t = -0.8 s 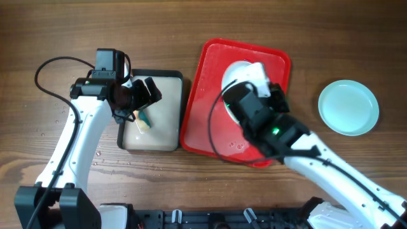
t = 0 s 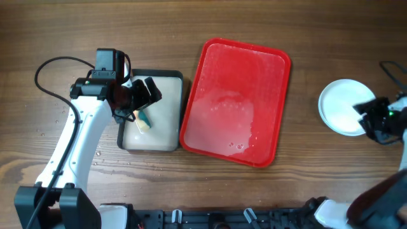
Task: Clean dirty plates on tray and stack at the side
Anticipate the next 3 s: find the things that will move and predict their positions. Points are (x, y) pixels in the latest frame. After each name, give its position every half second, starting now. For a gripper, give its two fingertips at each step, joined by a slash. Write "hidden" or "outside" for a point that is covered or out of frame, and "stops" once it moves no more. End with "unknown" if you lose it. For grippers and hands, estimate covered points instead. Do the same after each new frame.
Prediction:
robot's left gripper: (133, 110)/(160, 95) (133, 109)/(160, 94) (133, 109)/(160, 94) (133, 109)/(160, 94) (114, 102)/(146, 95) (112, 123)/(141, 119) (112, 123)/(141, 119)
robot's right gripper: (353, 105)/(358, 117) (296, 128)/(324, 125) (275, 127)/(308, 116) (275, 124)/(307, 114) stops

